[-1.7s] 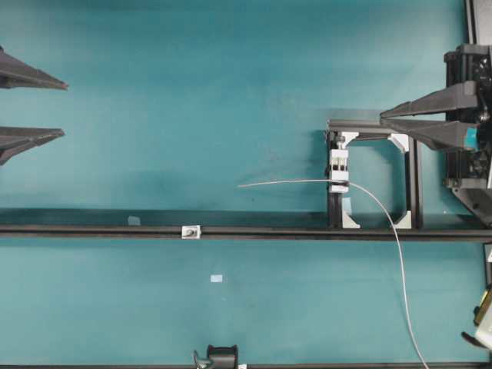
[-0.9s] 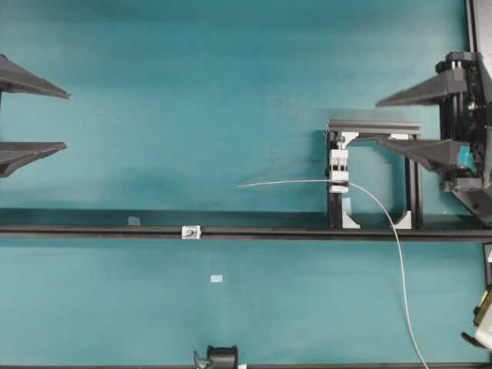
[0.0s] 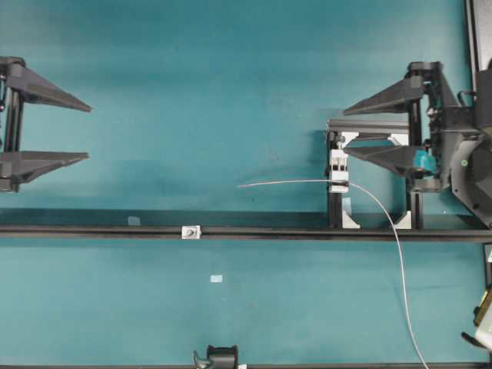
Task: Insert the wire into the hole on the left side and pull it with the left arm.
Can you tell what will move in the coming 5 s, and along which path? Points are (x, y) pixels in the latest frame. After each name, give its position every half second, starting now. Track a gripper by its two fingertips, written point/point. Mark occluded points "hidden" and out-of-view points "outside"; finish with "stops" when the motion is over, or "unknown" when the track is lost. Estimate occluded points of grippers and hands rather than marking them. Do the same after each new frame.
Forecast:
thin white wire: (386, 212) (386, 212) (386, 212) (386, 212) (386, 212) (386, 212) (386, 212) (386, 212) (386, 211) (381, 208) (371, 205)
robot's left gripper: (94, 113)/(90, 161) (105, 120)/(101, 166) (122, 128)/(118, 173) (134, 135)/(131, 177) (138, 137)/(135, 179) (138, 137)/(135, 179) (138, 136)/(135, 178) stops
robot's right gripper: (349, 156)/(348, 112) (326, 162)/(327, 121) (307, 169)/(310, 130) (297, 182)/(299, 144) (285, 188)/(287, 151) (279, 195)/(281, 159) (274, 194)/(276, 162) (274, 185)/(275, 170) (275, 178)/(275, 177) (278, 172)/(278, 171) (291, 165)/(292, 164)

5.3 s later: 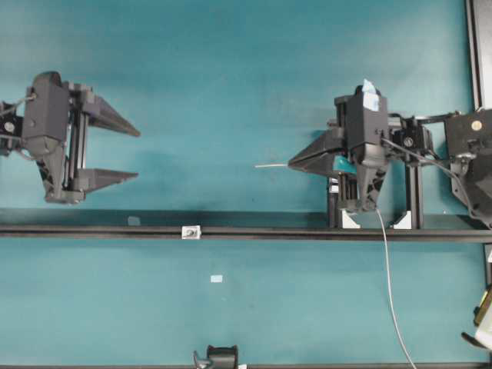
thin white wire: (377, 208) (375, 228) (364, 240) (350, 247) (338, 252) (333, 254) (328, 255) (329, 257) (328, 258) (320, 262) (311, 263)
robot's left gripper: (140, 137)/(137, 180) (148, 169)/(141, 212) (153, 193)/(144, 234) (164, 199)/(155, 239) (164, 202)/(157, 241) (168, 205)/(161, 243) stops
robot's right gripper: (297, 166)/(297, 165) (297, 191)/(297, 190) (283, 214)/(283, 213) (262, 233)/(262, 232) (259, 230)/(259, 229) (257, 227)/(257, 226) (250, 232)/(250, 231) (250, 237)/(250, 236) (250, 237)/(250, 236) (243, 239)/(243, 238) (238, 238)/(238, 237)

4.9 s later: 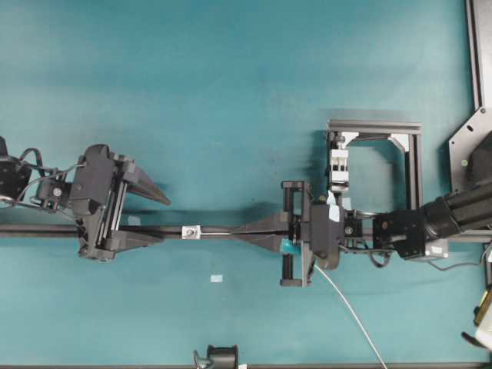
thin white wire: (312, 262) (307, 264) (303, 267) (298, 269) (296, 268) (294, 268) stops
robot's left gripper: (168, 205)/(161, 243) (168, 205)/(161, 243) (169, 205)/(162, 244) (169, 206)/(162, 244) (169, 206)/(162, 244) (169, 206)/(162, 244) (169, 205)/(162, 243) (169, 206)/(162, 243) (174, 207)/(167, 246) (177, 220)/(174, 236) (175, 230)/(175, 230)
robot's right gripper: (240, 238)/(240, 237) (235, 240)/(235, 239) (229, 241)/(229, 240) (224, 239)/(224, 238) (217, 235)/(217, 234) (213, 234)/(213, 233) (207, 234)/(207, 233) stops

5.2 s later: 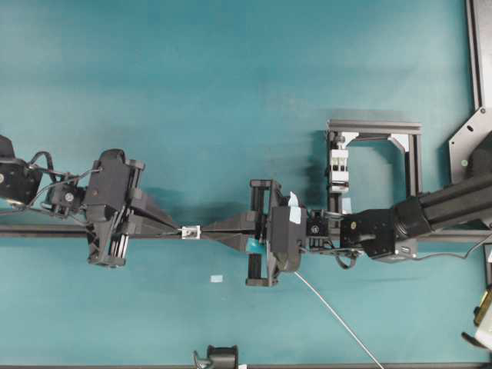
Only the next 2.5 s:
thin white wire: (291, 268) (290, 268) (278, 276) (272, 270) (278, 273) (281, 274)
robot's left gripper: (174, 230)/(174, 230) (174, 230)/(174, 230) (160, 227)/(160, 227) (123, 223)/(123, 223) (90, 221)/(90, 221) (84, 220)/(84, 220)
robot's right gripper: (206, 235)/(206, 234) (205, 254)/(208, 220) (206, 261)/(209, 215) stops

